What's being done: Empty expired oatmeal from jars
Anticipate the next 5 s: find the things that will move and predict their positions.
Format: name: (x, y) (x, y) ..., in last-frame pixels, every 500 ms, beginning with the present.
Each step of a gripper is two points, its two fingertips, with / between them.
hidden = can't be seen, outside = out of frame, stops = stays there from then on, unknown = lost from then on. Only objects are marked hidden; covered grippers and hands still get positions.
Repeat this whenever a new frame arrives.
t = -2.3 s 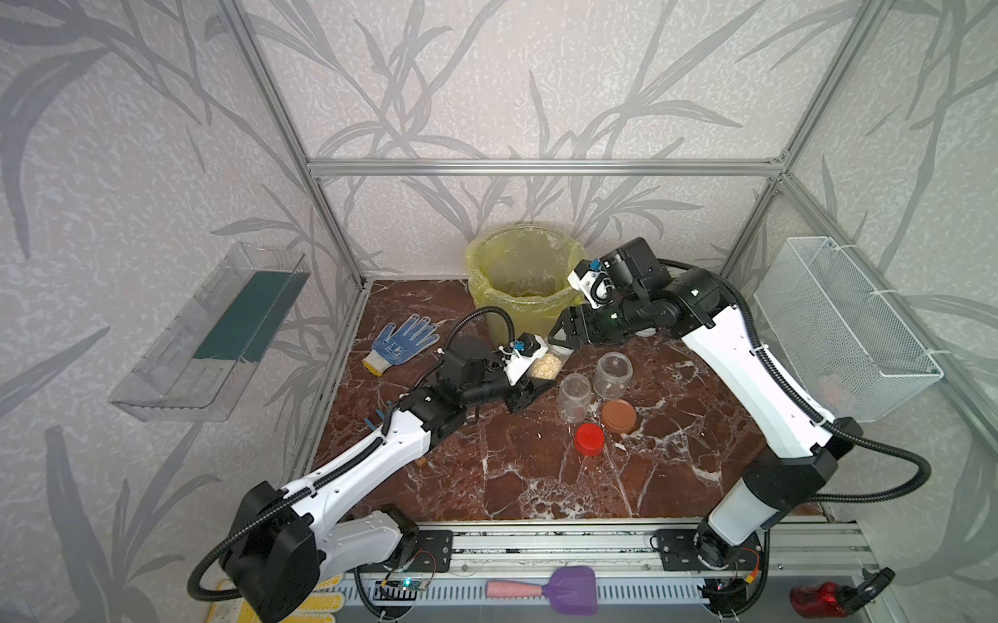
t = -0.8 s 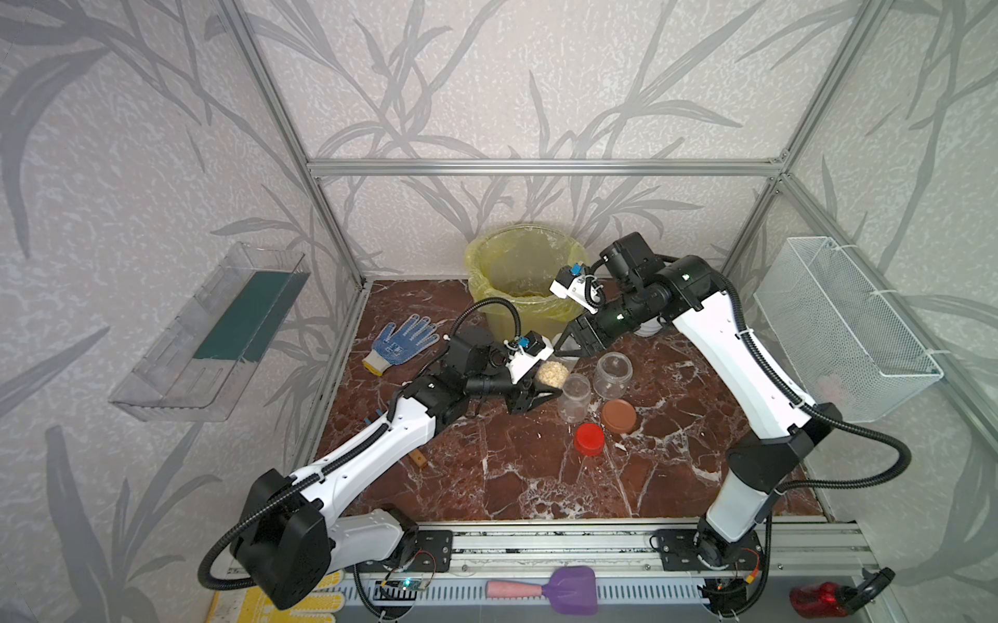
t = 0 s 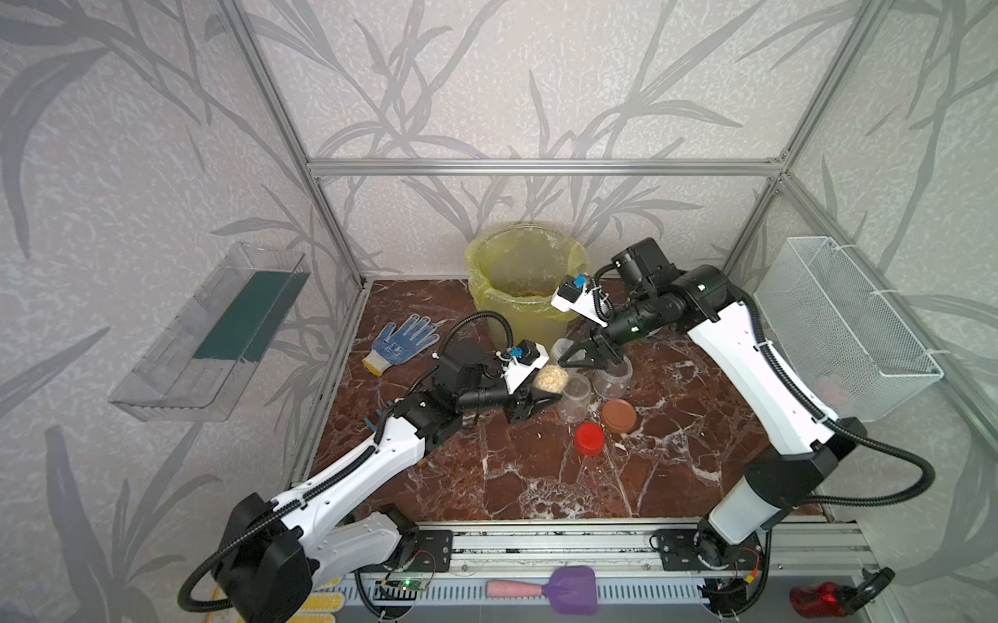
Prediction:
clear jar of oatmeal: (555, 371) (558, 377) (561, 380) (563, 383) (563, 383) (563, 389) (560, 396) (560, 393) (561, 390) (561, 388) (561, 382)
translucent jar lid: (564, 350) (571, 358) (577, 363) (582, 368) (582, 368) (583, 374) (583, 380) (583, 377) (582, 374) (582, 371) (582, 364)
left gripper: (544, 363)/(561, 394) (547, 369)/(563, 402) (547, 374)/(563, 407) (549, 375)/(564, 410) (549, 375)/(564, 410) (547, 380)/(561, 414) (544, 386)/(558, 419) (545, 384)/(559, 417) (545, 382)/(559, 415) (546, 380)/(560, 413) (546, 374)/(561, 405)
right gripper: (558, 357)/(569, 366) (568, 363)/(571, 375) (572, 357)/(577, 382) (577, 360)/(583, 388) (577, 360)/(583, 388) (579, 364)/(585, 392) (580, 371)/(586, 399) (581, 367)/(585, 395) (581, 362)/(584, 391) (582, 358)/(583, 388) (586, 354)/(582, 378)

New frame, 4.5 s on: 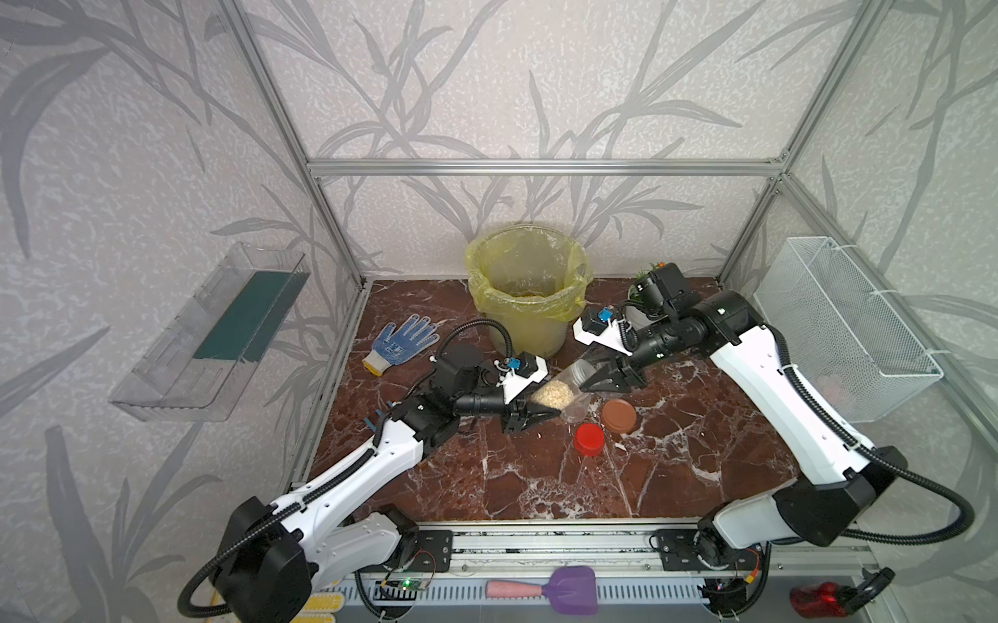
clear jar of oatmeal: (561, 388) (561, 382) (563, 378) (562, 378) (558, 374) (548, 357) stops
translucent jar lid: (582, 371) (582, 364) (586, 364) (584, 362) (579, 355) (565, 338) stops
left gripper: (546, 380)/(560, 413) (546, 374)/(561, 405) (547, 369)/(564, 402) (546, 369)/(563, 401) (544, 365)/(560, 397) (533, 350)/(552, 380) stops
right gripper: (582, 358)/(583, 388) (586, 354)/(582, 378) (594, 354)/(586, 375) (590, 350)/(582, 374) (588, 349)/(581, 375) (590, 357)/(584, 378) (587, 346)/(591, 362) (584, 333)/(598, 345) (568, 329)/(587, 343) (556, 331)/(577, 346) (554, 335)/(575, 350)

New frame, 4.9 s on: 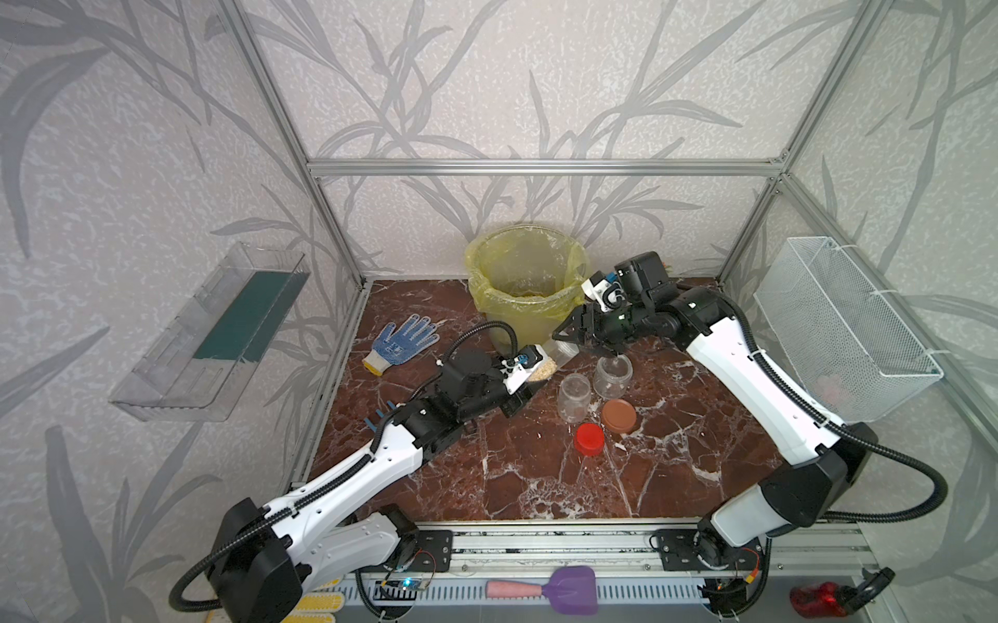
clear jar of oatmeal: (550, 358) (550, 365) (553, 374) (554, 381) (551, 384) (547, 390) (544, 394) (540, 378) (540, 371) (537, 365) (533, 359)
translucent jar lid: (566, 341) (565, 347) (568, 355) (571, 363) (569, 367) (566, 372) (563, 375) (558, 358) (555, 353) (551, 349) (546, 343)
left gripper: (533, 352)/(550, 378) (534, 358)/(553, 385) (539, 365)/(556, 396) (541, 372)/(557, 404) (536, 377)/(553, 408) (532, 382)/(550, 414) (530, 385)/(546, 417) (524, 373)/(543, 406) (520, 368)/(542, 396) (517, 365)/(539, 388) (514, 362)/(536, 381)
right gripper: (554, 333)/(575, 349) (554, 343)/(574, 356) (561, 350)/(573, 367) (567, 354)/(573, 378) (565, 356)/(573, 384) (564, 362)/(572, 390) (563, 364)/(571, 392) (573, 371)/(576, 400) (574, 371)/(589, 390) (573, 363)/(594, 377) (571, 351)/(592, 365)

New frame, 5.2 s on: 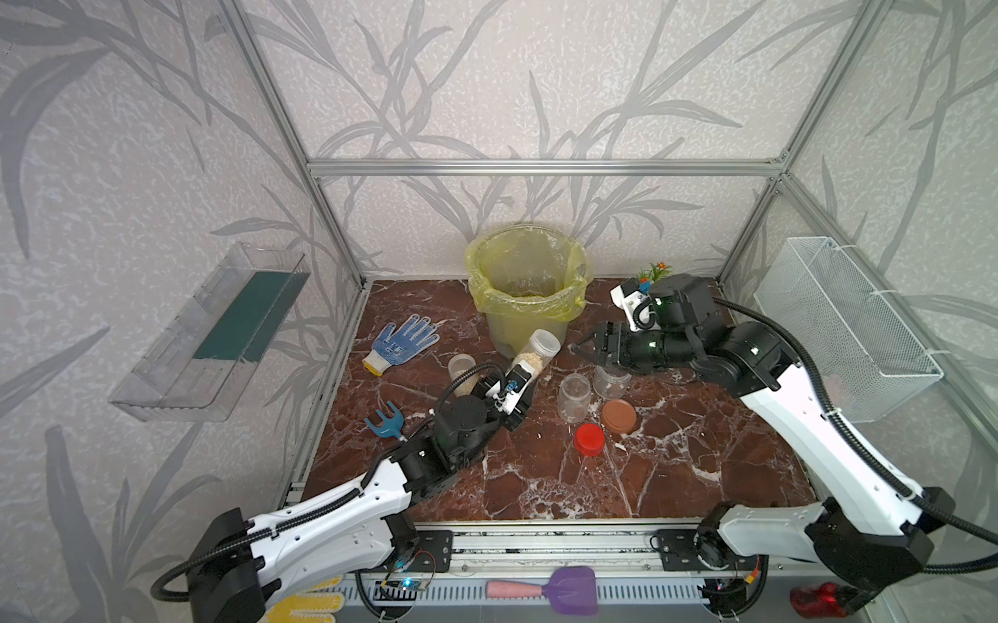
clear jar of oatmeal: (532, 357) (527, 352) (527, 354) (528, 357) (525, 354) (522, 352) (522, 352) (519, 353) (519, 354) (518, 355) (507, 362)
translucent jar lid: (544, 341) (538, 334) (540, 335) (541, 339) (537, 336) (535, 333) (532, 333) (528, 334) (528, 335) (527, 336) (519, 339)
left gripper: (513, 361)/(535, 378) (510, 357)/(533, 373) (510, 358)/(533, 374) (511, 362)/(535, 378) (508, 359)/(531, 376) (505, 357)/(529, 372) (504, 357)/(528, 372) (501, 357)/(526, 371) (502, 357)/(526, 372) (501, 358)/(524, 374) (491, 366)/(516, 383)
right gripper: (571, 346)/(591, 360) (540, 337)/(557, 351) (526, 330)/(549, 347) (527, 337)/(549, 353) (537, 344)/(554, 363) (542, 339)/(560, 356) (518, 321)/(542, 338) (511, 329)/(536, 345) stops

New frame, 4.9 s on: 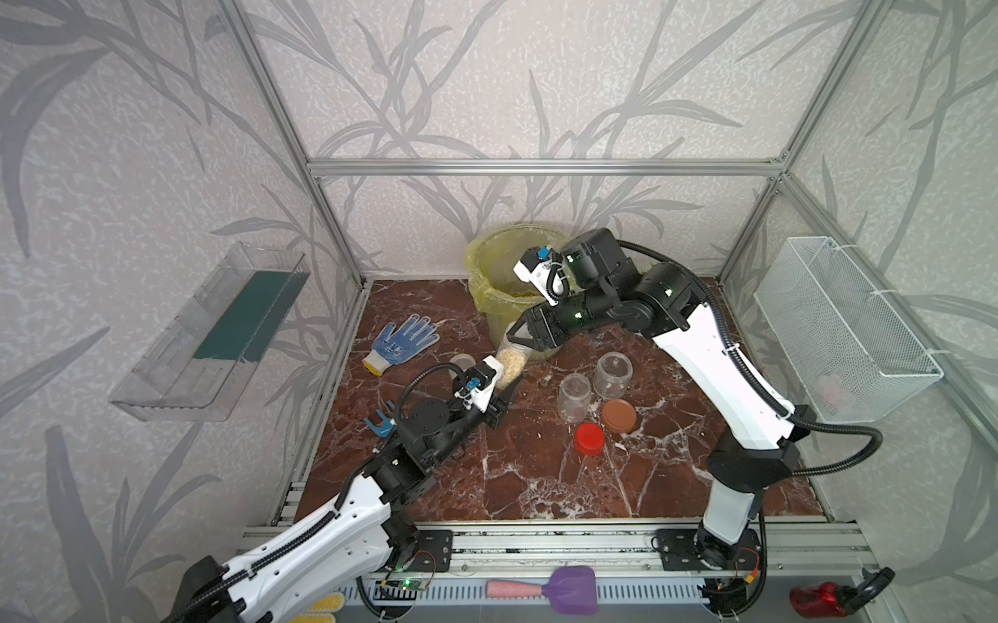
clear jar of oatmeal: (511, 358) (491, 378) (458, 383) (451, 392) (455, 392) (460, 380) (496, 329) (523, 310) (530, 297) (520, 283) (497, 260)
translucent jar lid: (519, 338) (519, 344) hidden hidden hidden hidden (546, 453) stops
left gripper: (494, 361)/(519, 378) (476, 386)/(502, 399) (443, 396)/(474, 400) (437, 403)/(468, 408) (440, 403)/(471, 408) (444, 392)/(476, 397) (480, 340)/(510, 352) (507, 317)/(532, 334) (515, 303)/(539, 321) (508, 297)/(533, 311) (492, 296)/(516, 299)
right gripper: (508, 333)/(535, 347) (519, 336)/(522, 358) (524, 413)/(543, 428) (532, 454)/(552, 471) (532, 456)/(554, 472) (532, 447)/(554, 464) (546, 403)/(571, 431) (537, 328)/(550, 355) (530, 287)/(536, 314) (518, 267)/(525, 292) (487, 241)/(509, 261)

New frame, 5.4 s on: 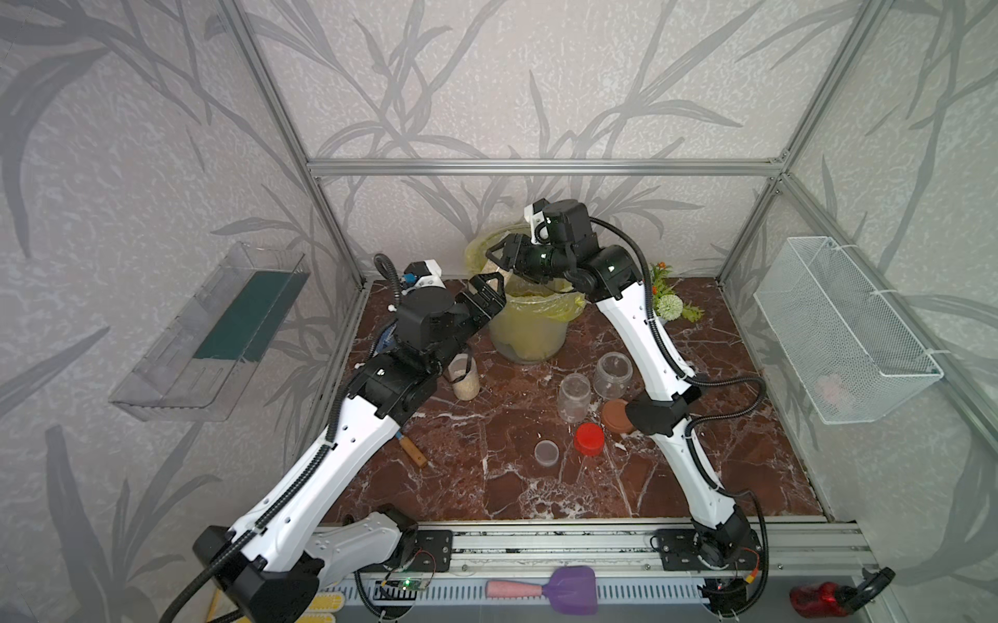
clear jar of oatmeal: (499, 266) (504, 261) (503, 258) (501, 254) (500, 251) (502, 250) (506, 250) (515, 248) (522, 259) (520, 270) (516, 267)
left gripper: (476, 277)/(502, 279) (473, 260)/(501, 265) (481, 250)/(503, 268) (483, 246)/(503, 267) (482, 244)/(502, 264) (486, 242)/(501, 263) (492, 240)/(499, 262) (508, 232)/(503, 255) (528, 244)/(508, 257) (536, 257)/(507, 262) (530, 254)/(503, 259)
right gripper: (488, 252)/(511, 271) (492, 245)/(515, 263) (494, 243)/(516, 263) (492, 238)/(515, 259) (489, 233)/(514, 254) (512, 236)/(534, 256) (552, 244)/(569, 263) (601, 271)/(613, 290) (637, 311)/(647, 335) (639, 325)/(649, 352) (633, 332)/(645, 358)

